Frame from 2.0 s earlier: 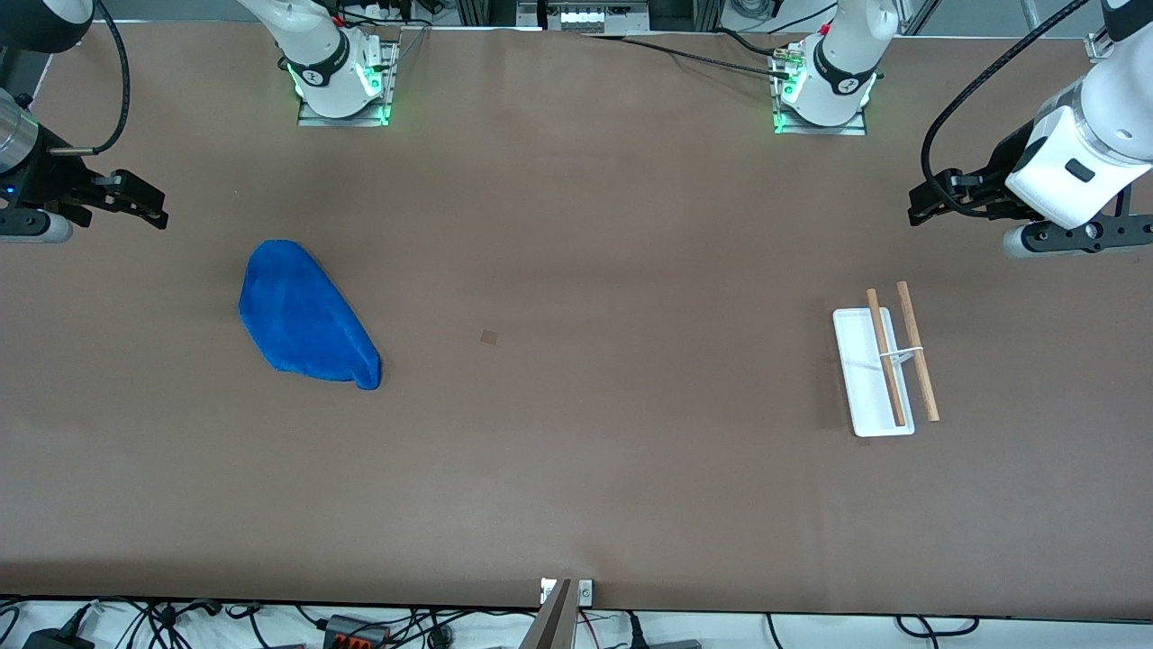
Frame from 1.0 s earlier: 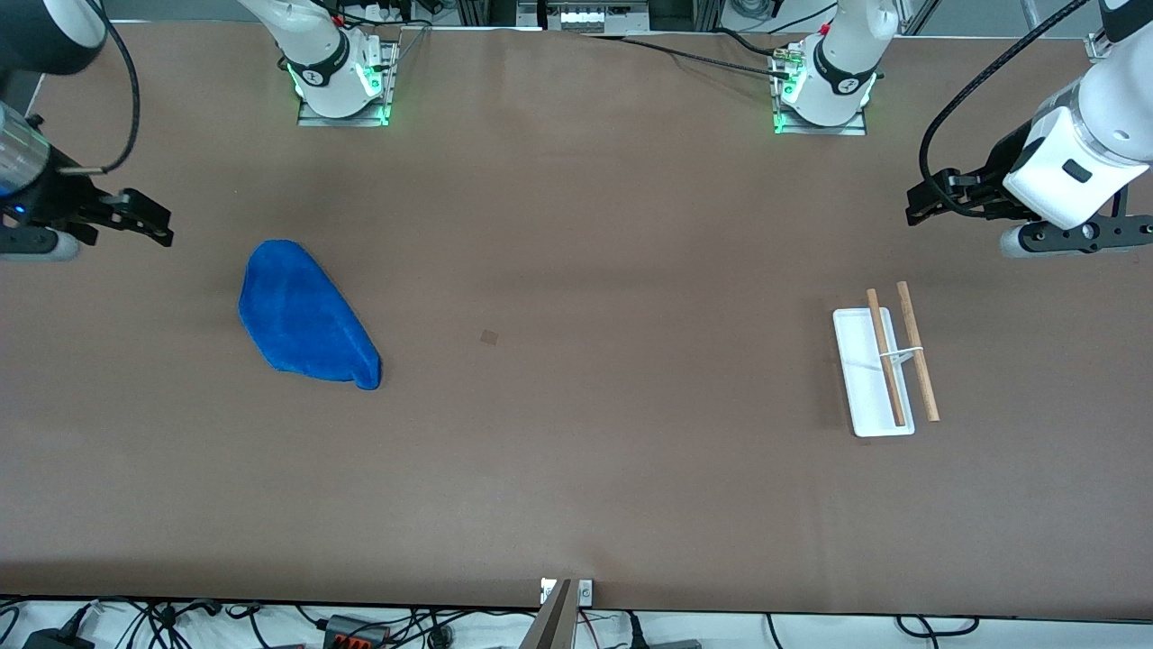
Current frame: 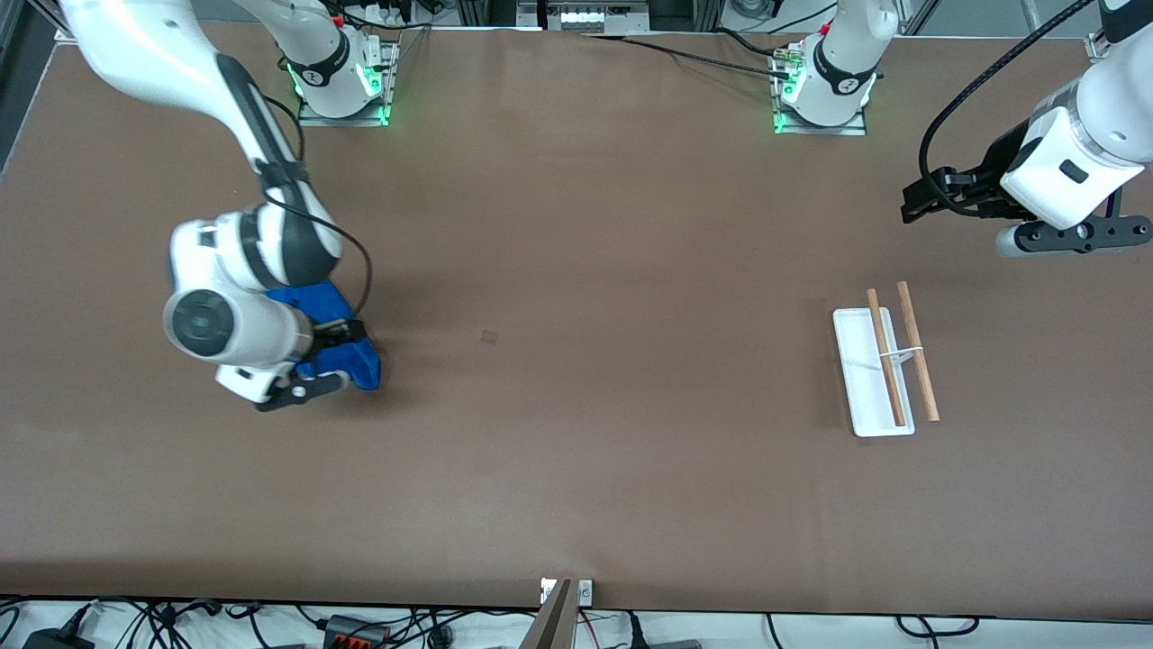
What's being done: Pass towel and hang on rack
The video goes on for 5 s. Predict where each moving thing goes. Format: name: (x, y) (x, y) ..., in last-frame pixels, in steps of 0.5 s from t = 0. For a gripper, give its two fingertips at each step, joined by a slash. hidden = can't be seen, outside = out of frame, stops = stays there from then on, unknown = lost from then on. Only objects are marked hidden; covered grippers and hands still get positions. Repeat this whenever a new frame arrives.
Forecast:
blue towel: (305, 319) (305, 319) (305, 319) (305, 319) (305, 319) (326, 332) (452, 356) (567, 319) (583, 302) (622, 297) (609, 290)
robot's left gripper: (906, 216)/(976, 212) (909, 212)/(978, 207) (909, 210)/(978, 206) (910, 210)/(979, 205) (911, 209)/(980, 204) (911, 207)/(980, 202) (911, 206)/(980, 201) (901, 206)/(968, 202) (873, 237)/(926, 269) (797, 264)/(824, 317) (705, 264)/(723, 318)
robot's right gripper: (302, 352)/(353, 337) (330, 373)/(375, 353) (339, 381)/(384, 361) (350, 378)/(382, 364) (357, 376)/(376, 368) (364, 383)/(366, 382) (456, 320)/(457, 318) (534, 269)/(536, 268) (603, 263)/(606, 262) (624, 254)/(626, 253) (625, 253)/(628, 252)

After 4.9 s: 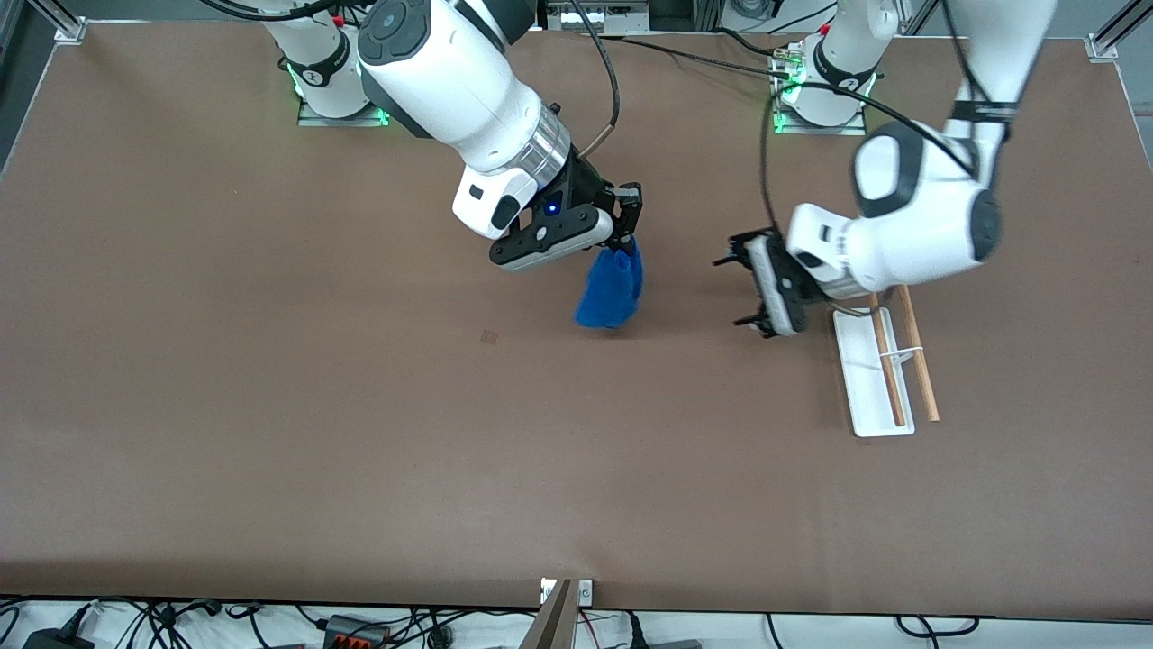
blue towel: (611, 290) (599, 292) (600, 295) (601, 299) (596, 300) (591, 302) (605, 339) (676, 314) (800, 318) (878, 325) (899, 336)
robot's left gripper: (716, 265)/(734, 319) (665, 270)/(678, 321) (616, 275)/(631, 323) (587, 279)/(598, 313) (584, 293)/(591, 312) (583, 301)/(583, 302) (600, 308)/(600, 308) (674, 286)/(674, 287) (807, 291)/(808, 292) (896, 294)/(896, 294) (936, 320)/(937, 320)
robot's right gripper: (625, 253)/(628, 252) (625, 254)/(627, 253) (624, 257)/(626, 257) (624, 257)/(626, 257) (624, 257)/(626, 257) (618, 259)/(630, 255) (589, 266)/(645, 248) (583, 265)/(645, 245) (465, 321)/(527, 318) (337, 355)/(395, 361) (242, 371)/(303, 378)

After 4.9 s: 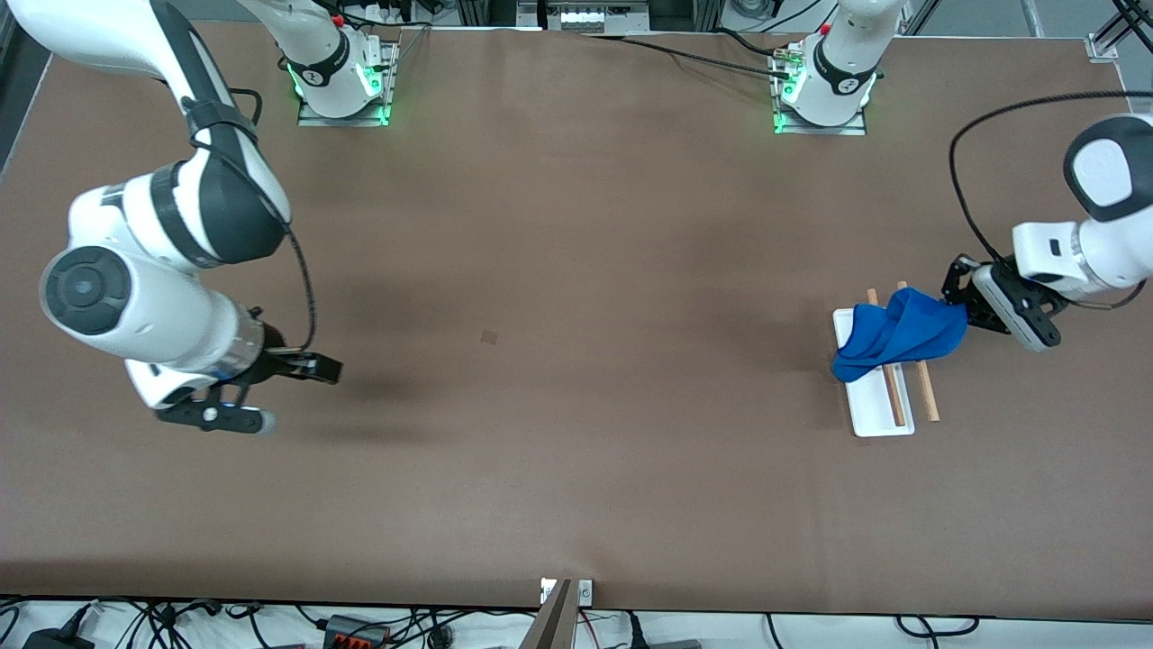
robot's left gripper: (932, 312)/(932, 313) (950, 339)/(951, 340) (964, 349)/(966, 352) (953, 337)/(973, 369) (973, 324)/(1002, 370) (1000, 302)/(1025, 351) (1037, 237)/(1070, 278) (975, 211)/(1020, 242) (942, 193)/(1002, 216) (943, 188)/(1009, 203) (946, 185)/(1011, 195)
robot's right gripper: (270, 368)/(329, 377) (155, 349)/(222, 353) (53, 299)/(126, 302) (71, 284)/(141, 288) (86, 254)/(153, 257) (60, 243)/(131, 247) (53, 243)/(125, 247) (69, 244)/(140, 246) (72, 244)/(142, 247) stops

